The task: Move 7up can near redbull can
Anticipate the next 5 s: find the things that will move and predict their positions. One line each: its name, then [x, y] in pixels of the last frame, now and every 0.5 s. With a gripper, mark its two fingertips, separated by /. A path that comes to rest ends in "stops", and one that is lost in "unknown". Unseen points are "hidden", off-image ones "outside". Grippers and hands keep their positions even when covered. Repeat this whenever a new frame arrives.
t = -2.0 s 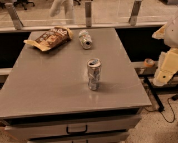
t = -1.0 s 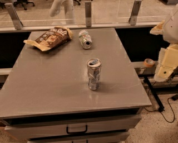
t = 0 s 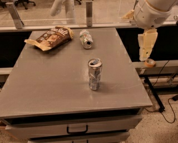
robot gripper: [122, 18]/[142, 60] [111, 16]/[137, 52] [111, 13]/[137, 50] [104, 8]/[132, 44] [91, 9]/[123, 40] [83, 16]/[118, 37] [80, 23]/[116, 35] [78, 25]/[112, 36] [73, 28]/[106, 37] [69, 31]/[101, 38] [71, 36]/[95, 39]

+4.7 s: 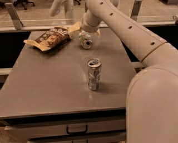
white and green 7up can: [85, 39] [84, 40] [84, 42] [84, 44] [85, 46] [85, 50] [87, 57] [88, 61] [92, 65] [99, 66] [98, 66]
robot gripper: [68, 33]/[100, 38] [72, 37]/[93, 39] [74, 40]/[91, 41] [75, 42]/[92, 44] [76, 44]/[92, 47] [76, 48]/[93, 50] [79, 54]/[95, 56] [79, 58]/[98, 60] [83, 61]/[102, 65] [84, 61]/[109, 68] [75, 55]/[115, 68]

